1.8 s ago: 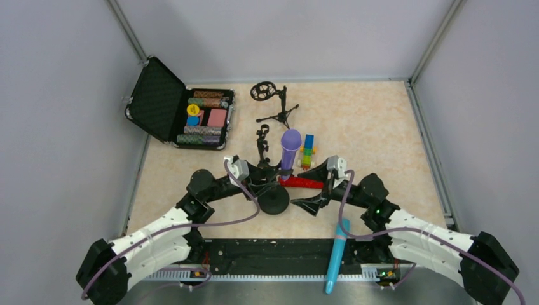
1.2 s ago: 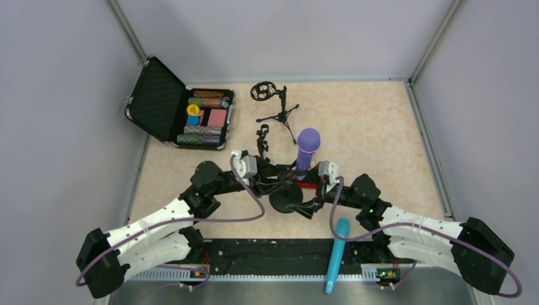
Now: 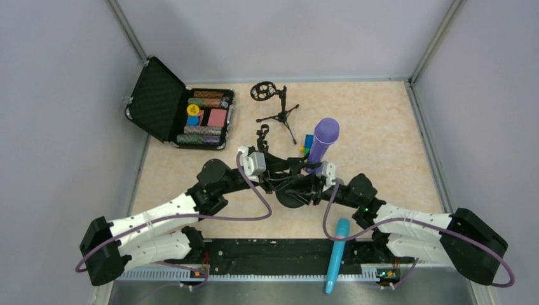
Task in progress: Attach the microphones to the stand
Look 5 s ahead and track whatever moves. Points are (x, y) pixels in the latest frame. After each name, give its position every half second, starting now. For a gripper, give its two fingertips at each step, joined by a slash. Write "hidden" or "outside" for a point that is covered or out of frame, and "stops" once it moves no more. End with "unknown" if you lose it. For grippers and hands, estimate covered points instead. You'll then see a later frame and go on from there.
purple microphone: (322, 144) (322, 139) (319, 138) (316, 138) (313, 139) (310, 135) (304, 126) (303, 121) (298, 117) (281, 105) (268, 103)
black round-base microphone stand: (296, 186) (296, 185) (295, 183) (293, 183) (292, 182) (290, 179) (286, 175) (284, 172) (280, 166) (269, 158) (258, 162)
robot's left gripper: (302, 166)/(304, 173) (302, 163)/(304, 170) (300, 161)/(302, 169) (298, 161)/(300, 169) (295, 161)/(298, 169) (292, 158)/(294, 166) (286, 149)/(289, 156) (284, 145)/(288, 153) (280, 142)/(285, 150) (265, 135)/(270, 143) (256, 136)/(262, 142)
robot's right gripper: (285, 190)/(287, 182) (285, 187)/(286, 183) (285, 187)/(286, 182) (283, 187)/(285, 183) (282, 187)/(284, 182) (280, 184)/(282, 180) (278, 183)/(280, 179) (276, 180)/(278, 177) (273, 179)/(278, 171) (279, 185)/(293, 163) (285, 186)/(299, 161)

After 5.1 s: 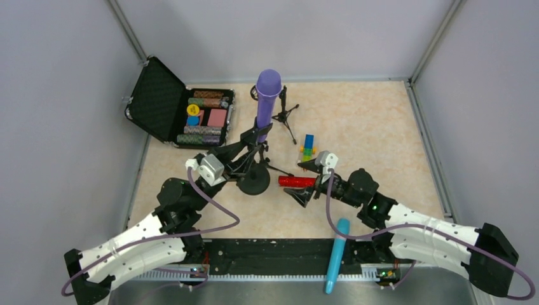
purple microphone: (266, 104) (242, 104) (220, 97) (204, 89) (188, 84) (186, 92) (188, 99) stops
black round-base microphone stand: (256, 163) (238, 168) (227, 164) (216, 157) (211, 149) (210, 151) (210, 154) stops
robot's left gripper: (253, 137)/(259, 143) (232, 139)/(239, 142) (216, 132)/(223, 134) (206, 125)/(213, 126) (196, 120)/(203, 120) (195, 124)/(202, 123) (195, 130)/(202, 130) (185, 133)/(210, 132) (185, 136)/(212, 135) (192, 146)/(216, 144) (198, 162)/(219, 159)
robot's right gripper: (284, 188)/(297, 164) (283, 189)/(294, 167) (282, 194)/(291, 171) (283, 197)/(292, 175) stops

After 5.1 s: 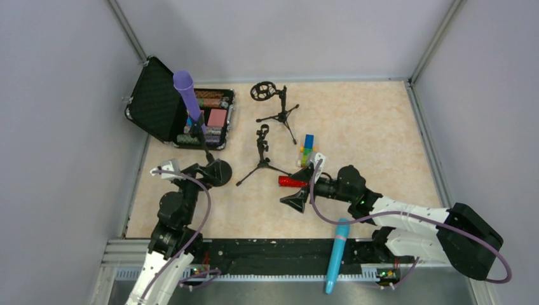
robot's left gripper: (198, 164)/(218, 159) (201, 171)/(218, 164) (230, 177)/(248, 176) (236, 178)/(254, 178) (240, 176)/(257, 181) (241, 174)/(255, 193) (245, 181)/(256, 204) stops
robot's right gripper: (280, 198)/(288, 177) (280, 200)/(288, 178) (280, 201)/(287, 181) (280, 198)/(290, 180) (276, 181)/(289, 165) (275, 144)/(291, 130) (285, 99)/(302, 91) (276, 84)/(292, 81) (273, 91)/(282, 92) (275, 91)/(279, 91) (274, 88)/(279, 89)

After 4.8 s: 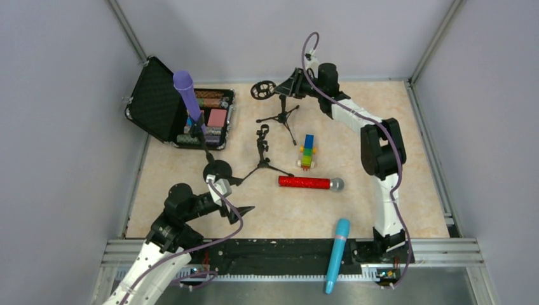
black tripod stand with ring shock mount: (277, 106) (279, 99) (282, 92) (298, 90) (315, 89) (317, 118) (316, 147) (291, 165) (269, 180) (257, 189) (251, 190)
robot's left gripper: (243, 181)/(254, 205) (243, 181)/(254, 205) (242, 180)/(254, 205) (242, 180)/(254, 204) (242, 180)/(253, 204) (241, 180)/(253, 204) (240, 179)/(253, 203) (233, 177)/(248, 199) (200, 168)/(224, 181) (184, 167)/(211, 175) (179, 166)/(207, 173)
robot's right gripper: (274, 90)/(278, 91) (276, 75)/(280, 76) (278, 64)/(283, 65) (283, 43)/(288, 43) (309, 50)/(315, 49) (319, 89)/(325, 88) (315, 117)/(319, 115) (293, 136)/(296, 134) (264, 151)/(266, 148) (239, 165)/(241, 162) (234, 163)/(235, 160)

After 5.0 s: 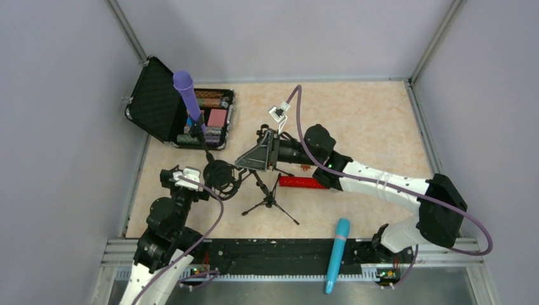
black tripod stand with ring shock mount: (252, 190) (243, 190) (237, 196) (238, 191) (239, 187) (241, 188) (243, 191) stops
robot's left gripper: (179, 166)/(207, 173) (177, 165)/(205, 172) (177, 169)/(205, 176) (172, 167)/(201, 174) (160, 167)/(190, 171) (153, 168)/(184, 170) (167, 163)/(197, 169) (200, 159)/(225, 179) (228, 150)/(246, 177) (262, 141)/(272, 170) (298, 157)/(302, 184)
robot's right gripper: (234, 163)/(236, 161) (226, 163)/(227, 161) (231, 170)/(232, 166) (238, 165)/(240, 162) (237, 162)/(239, 158) (237, 162)/(241, 159) (238, 167)/(248, 158) (261, 162)/(273, 151) (281, 171)/(294, 164) (298, 168)/(311, 164) (315, 163)/(328, 163)

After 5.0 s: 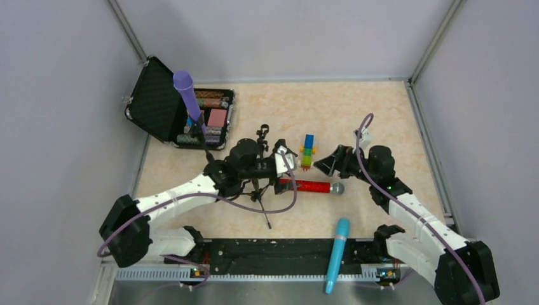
red microphone with silver head: (311, 186) (311, 186) (311, 186) (313, 189) (317, 188) (323, 173) (309, 151) (303, 142) stops
robot's left gripper: (297, 157)/(301, 184) (305, 171)/(308, 193) (303, 177)/(304, 195) (306, 185)/(305, 194) (308, 184)/(307, 193) (314, 173)/(317, 183) (301, 156)/(307, 162) (291, 140)/(298, 146) (293, 146)/(298, 151) (297, 147)/(301, 153) (297, 148)/(301, 153)
robot's right gripper: (314, 163)/(328, 163) (321, 166)/(336, 166) (322, 162)/(338, 162) (322, 157)/(338, 158) (322, 145)/(338, 144) (326, 126)/(343, 122) (328, 127)/(346, 121) (319, 137)/(331, 129) (306, 143)/(310, 134) (294, 142)/(295, 136) (293, 136)/(293, 134)

